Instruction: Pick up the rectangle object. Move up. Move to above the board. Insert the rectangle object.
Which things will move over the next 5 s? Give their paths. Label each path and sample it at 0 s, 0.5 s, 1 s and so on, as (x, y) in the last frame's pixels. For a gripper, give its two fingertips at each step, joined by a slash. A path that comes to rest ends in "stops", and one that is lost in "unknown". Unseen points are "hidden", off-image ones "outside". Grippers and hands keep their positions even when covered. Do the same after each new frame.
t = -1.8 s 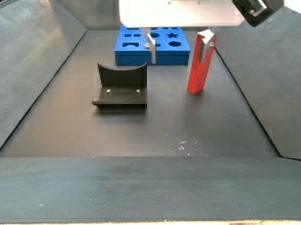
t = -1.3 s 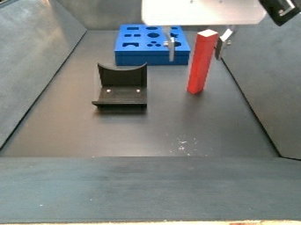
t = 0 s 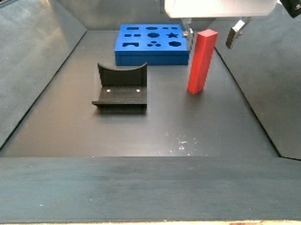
red rectangular block: (202, 62) (202, 62) (209, 60) (211, 60) stops
gripper: (191, 48)/(226, 47) (194, 50)/(225, 46) (204, 50)/(216, 47) (206, 50)/(218, 47) stops

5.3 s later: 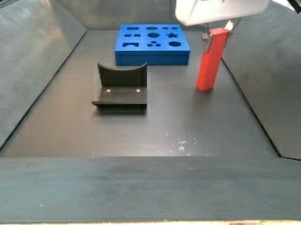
red rectangular block: (212, 59) (210, 46) (212, 28) (215, 10) (220, 0) (223, 0) hidden hidden hidden hidden (142, 0)
gripper: (206, 49)/(219, 46) (205, 32)/(218, 30) (209, 8)/(222, 7) outside outside outside outside outside outside outside outside

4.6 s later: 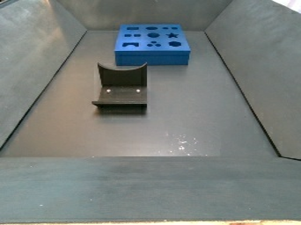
red rectangular block: hidden (142, 0) (134, 0) (129, 0) (127, 1) (131, 4) (135, 5) (135, 8) (134, 10) (133, 13) (133, 15)
gripper: outside outside outside outside outside outside outside (130, 0)/(140, 2) (130, 2)/(140, 3) (129, 5)/(139, 6) (122, 9)/(144, 10)

